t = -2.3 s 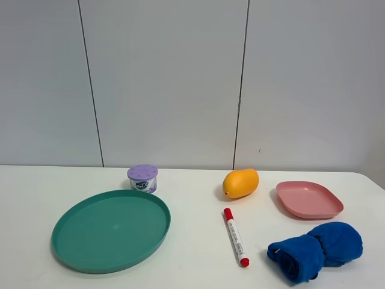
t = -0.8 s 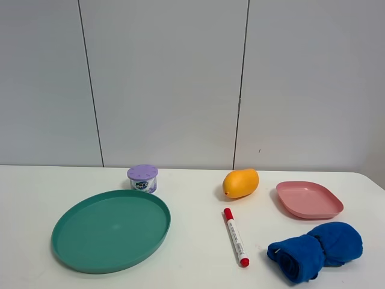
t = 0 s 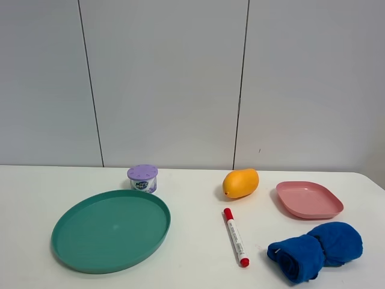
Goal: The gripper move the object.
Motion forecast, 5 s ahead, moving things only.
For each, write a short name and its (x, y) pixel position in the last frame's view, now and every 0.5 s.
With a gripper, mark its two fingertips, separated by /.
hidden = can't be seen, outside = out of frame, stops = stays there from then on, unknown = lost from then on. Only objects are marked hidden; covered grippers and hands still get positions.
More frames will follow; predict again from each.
black robot gripper: outside outside outside outside (378, 117)/(384, 157) (347, 117)/(384, 157) (311, 126)/(355, 165) (260, 122)/(300, 158) (247, 136)/(287, 168) (247, 138)/(286, 167) (240, 145)/(276, 175)

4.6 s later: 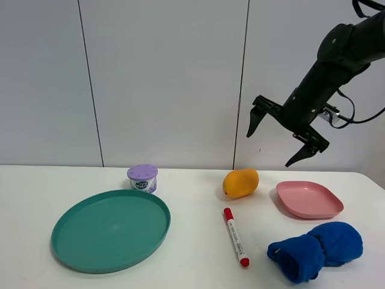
orange mango: (241, 184) (241, 184) (241, 184) (241, 184) (241, 184) (239, 183) (242, 177) (233, 130) (170, 96) (102, 129) (102, 181)
black robot gripper: (247, 137)/(286, 166) (238, 148)/(274, 177) (230, 157)/(262, 187) (227, 163)/(258, 194) (224, 170)/(254, 200) (220, 172)/(244, 197) (225, 172)/(249, 192) (215, 130)/(245, 145) (150, 101)/(188, 104) (82, 144)/(118, 132) (86, 199)/(117, 183)

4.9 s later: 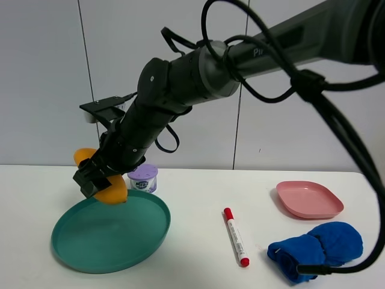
orange mango: (101, 177) (105, 194) (106, 211) (101, 218) (98, 217) stops
black robot gripper: (85, 194)/(116, 179) (89, 213)/(119, 196) (85, 224)/(122, 202) (78, 218)/(122, 194) (70, 171)/(123, 150) (101, 94)/(162, 84) (159, 48)/(218, 35) (249, 90)/(287, 57) (347, 152)/(359, 95) outside outside

